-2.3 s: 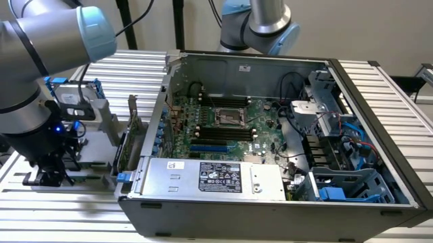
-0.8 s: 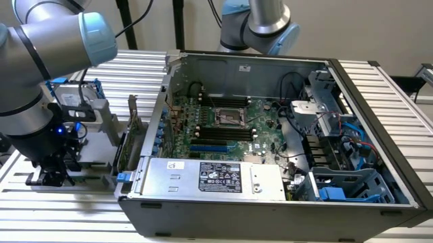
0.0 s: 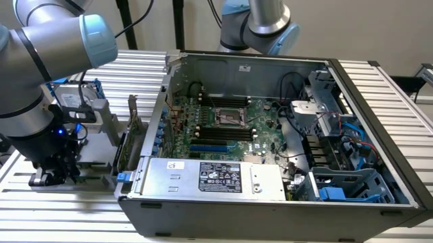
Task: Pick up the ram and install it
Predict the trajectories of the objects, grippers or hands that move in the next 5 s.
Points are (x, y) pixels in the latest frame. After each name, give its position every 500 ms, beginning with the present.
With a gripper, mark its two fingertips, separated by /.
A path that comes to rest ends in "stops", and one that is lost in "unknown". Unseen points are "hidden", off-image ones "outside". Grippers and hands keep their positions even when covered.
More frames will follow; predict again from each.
green RAM stick: (72, 178) (72, 178) (72, 178) (72, 177) (67, 173) (63, 169) (59, 165) (55, 161) (54, 155) (54, 149) (53, 142)
gripper: (74, 175)/(71, 182) (74, 177)/(72, 180) (73, 178)/(72, 180) (73, 178)/(73, 180) (72, 177)/(71, 178) (69, 173)/(68, 174) (64, 167)/(63, 168) (60, 161)/(59, 162) (57, 154)/(56, 156) (57, 148)/(56, 149) (57, 141)/(56, 143)

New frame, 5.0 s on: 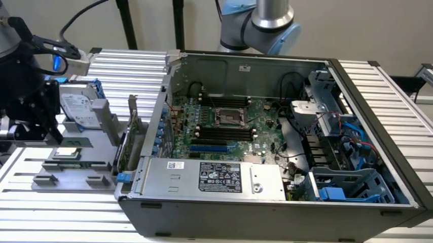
green RAM stick: (53, 142) (62, 137) (70, 132) (77, 126) (84, 121) (91, 115) (104, 113) (116, 111) (128, 109) (141, 107) (155, 106)
gripper: (57, 141)/(56, 143) (63, 136)/(63, 137) (72, 131)/(72, 132) (81, 125)/(80, 127) (89, 119)/(89, 121) (98, 113)/(97, 115) (108, 109)/(108, 110) (121, 106)/(121, 108) (135, 105)/(134, 107) (148, 105)/(148, 106) (162, 104)/(162, 106)

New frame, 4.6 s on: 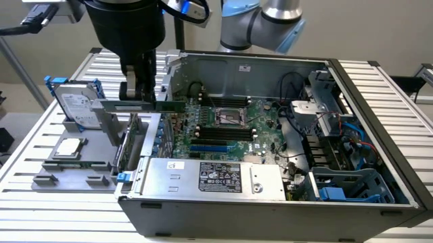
green RAM stick: (144, 106) (158, 105) (171, 105) (183, 105) (190, 100) (197, 96) (204, 92) (211, 88) (219, 87) (225, 86) (225, 87)
gripper: (151, 105)/(151, 106) (165, 104)/(165, 105) (178, 103)/(178, 105) (190, 103)/(190, 104) (197, 99)/(197, 101) (203, 95)/(203, 96) (209, 90)/(209, 92) (216, 86)/(216, 87) (225, 85)/(225, 86) (230, 85)/(230, 86) (230, 85)/(230, 87)

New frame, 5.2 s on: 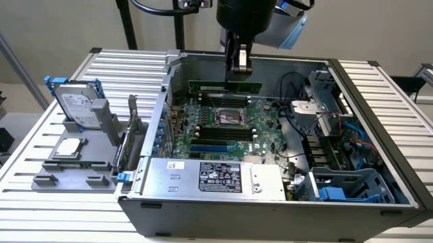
green RAM stick: (225, 87) (225, 87) (225, 88) (225, 90) (225, 91) (225, 92) (225, 94) (225, 96) (226, 98) (226, 100) (226, 103)
gripper: (230, 85)/(230, 87) (230, 85)/(230, 87) (230, 86)/(230, 87) (230, 88)/(230, 89) (229, 89)/(229, 91) (229, 90)/(229, 91) (229, 92)/(229, 93) (229, 94)/(229, 95) (230, 96)/(230, 97) (230, 99)/(230, 100) (230, 102)/(230, 103)

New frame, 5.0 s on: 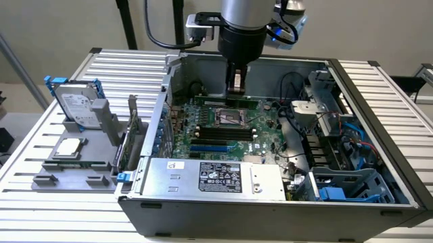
green RAM stick: (226, 103) (226, 106) (225, 109) (225, 112) (226, 115) (226, 117) (227, 119) (227, 122) (227, 124) stops
gripper: (230, 102)/(230, 103) (229, 105)/(230, 106) (229, 108)/(229, 109) (229, 111)/(229, 112) (229, 114)/(229, 115) (229, 117)/(229, 118) (230, 118)/(230, 119) (230, 120)/(230, 121) (229, 122)/(230, 123) stops

